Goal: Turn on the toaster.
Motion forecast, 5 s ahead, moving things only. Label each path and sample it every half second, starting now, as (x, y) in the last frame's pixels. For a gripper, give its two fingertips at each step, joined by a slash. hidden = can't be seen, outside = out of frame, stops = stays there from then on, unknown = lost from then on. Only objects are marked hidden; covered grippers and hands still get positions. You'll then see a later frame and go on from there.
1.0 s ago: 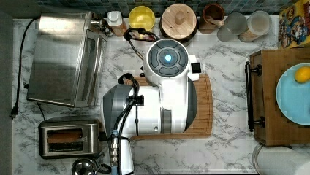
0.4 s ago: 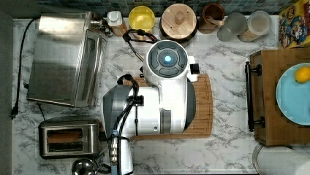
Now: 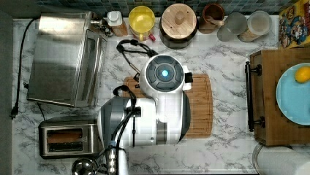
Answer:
gripper: (152, 91)/(148, 88) (131, 99)/(127, 97) (115, 113)/(111, 111) (118, 131)/(113, 130) (112, 137)/(108, 137) (108, 136)/(103, 136) (112, 134)/(107, 135) (107, 137)/(103, 137) (108, 139)/(103, 139) (111, 137)/(107, 137) (113, 134)/(109, 134)

